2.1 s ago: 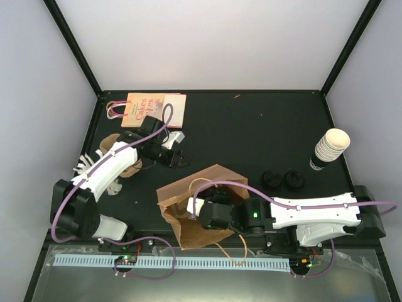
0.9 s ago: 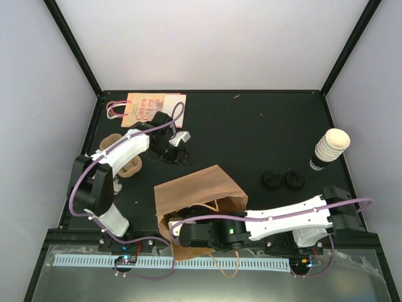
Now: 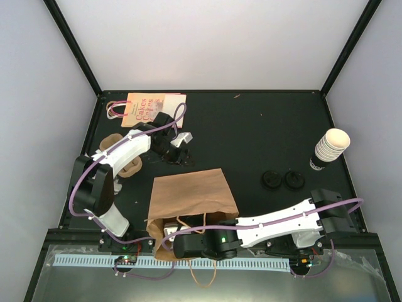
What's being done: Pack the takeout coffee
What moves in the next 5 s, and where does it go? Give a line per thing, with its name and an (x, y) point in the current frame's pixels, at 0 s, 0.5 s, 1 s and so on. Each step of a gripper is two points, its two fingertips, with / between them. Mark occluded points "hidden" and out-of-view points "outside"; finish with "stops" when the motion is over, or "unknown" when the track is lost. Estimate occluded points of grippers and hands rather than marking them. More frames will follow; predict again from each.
left gripper: (192, 165)/(194, 162) (192, 165)/(195, 162) (200, 157)/(203, 153) (212, 155)/(215, 151) (215, 159)/(218, 156) (215, 162)/(218, 158) (214, 163)/(217, 160) (213, 165)/(217, 162) (213, 165)/(217, 162) (214, 166)/(217, 163) (215, 168)/(219, 165)
right gripper: (188, 211)/(194, 209) (192, 208)/(198, 207) (193, 207)/(199, 206) (193, 206)/(200, 205) (194, 206)/(200, 204) (194, 205)/(200, 203) (194, 203)/(201, 202) (195, 202)/(201, 201) stops

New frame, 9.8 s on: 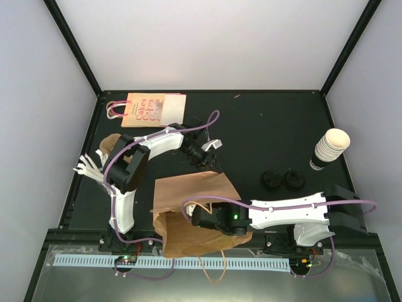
brown paper bag: (200, 214) (198, 213) (198, 214) (198, 214) (199, 214) (199, 213) (202, 217) (203, 218) (202, 215) (201, 209) (199, 188)
brown pulp cup carrier: hidden hidden hidden hidden hidden hidden hidden hidden (195, 201) (195, 198) (195, 184)
left gripper: (219, 173)/(222, 171) (220, 174)/(223, 172) (220, 174)/(223, 172) (221, 174)/(223, 172) (221, 174)/(223, 172) (221, 174)/(224, 172) (222, 174)/(225, 173) (223, 175)/(226, 173) (220, 170)/(226, 165) (209, 131)/(214, 126) (182, 130)/(190, 118)
right gripper: (192, 194)/(203, 193) (191, 196)/(202, 194) (191, 197)/(202, 195) (191, 197)/(202, 195) (191, 197)/(203, 195) (192, 196)/(203, 194) (197, 200)/(206, 196) (204, 204)/(208, 197) (207, 204)/(210, 195) (207, 193)/(210, 183) (207, 180)/(212, 171)

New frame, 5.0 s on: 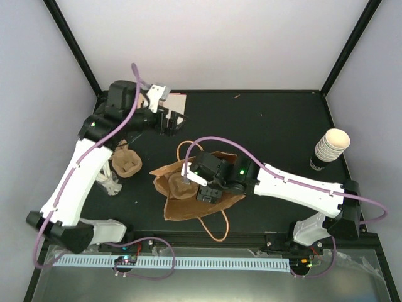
brown paper bag: (199, 187) (201, 176) (201, 168) (201, 161) (200, 151) (199, 146) (199, 141) stops
brown pulp cup carrier: (195, 182) (197, 172) (198, 168) (199, 165) (199, 164) hidden hidden hidden hidden hidden hidden
left gripper: (180, 130)/(188, 118) (172, 144)/(180, 133) (170, 149)/(178, 140) (169, 152)/(177, 143) (168, 153)/(176, 143) (168, 152)/(176, 143) (167, 152)/(175, 143) (165, 157)/(173, 147) (161, 175)/(169, 165) (165, 182)/(171, 173) (168, 185)/(173, 177)
right gripper: (207, 179)/(212, 170) (206, 176)/(211, 166) (208, 174)/(213, 165) (209, 171)/(215, 162) (204, 163)/(211, 154) (201, 153)/(207, 145) (203, 139)/(208, 129) (219, 123)/(220, 109) (243, 154)/(240, 141) (236, 178)/(233, 167) (233, 184)/(231, 174)

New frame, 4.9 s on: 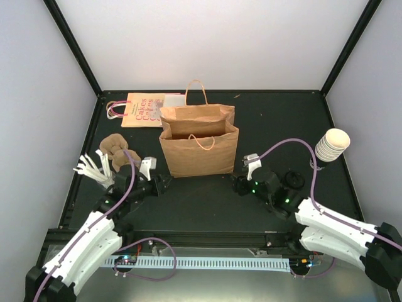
brown paper bag: (199, 141) (199, 141) (199, 141) (196, 135) (196, 133) (201, 130) stops
left gripper: (168, 185)/(173, 177) (170, 185)/(175, 177) (171, 184)/(175, 177) (173, 184)/(177, 177) (177, 182)/(180, 175) (184, 179)/(187, 172) (185, 175)/(189, 169) (177, 180)/(182, 173) (177, 184)/(182, 176) (177, 188)/(183, 179) (175, 188)/(181, 179)
right gripper: (233, 184)/(231, 175) (233, 179)/(232, 171) (233, 176)/(233, 169) (231, 162)/(232, 155) (234, 158)/(235, 151) (237, 154)/(238, 148) (246, 152)/(248, 145) (255, 153)/(258, 144) (269, 147)/(273, 138) (284, 140)/(289, 131) (308, 135)/(313, 126)

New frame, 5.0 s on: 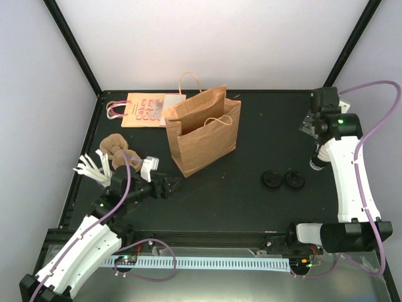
right gripper: (310, 135)/(315, 126) (323, 135)/(328, 126) (329, 133)/(332, 125) (332, 133)/(328, 125) (335, 134)/(328, 126) (332, 138)/(325, 131) (327, 139)/(322, 134) (325, 139)/(322, 134) (325, 139)/(322, 135) (325, 138)/(322, 134) (318, 136)/(315, 132)

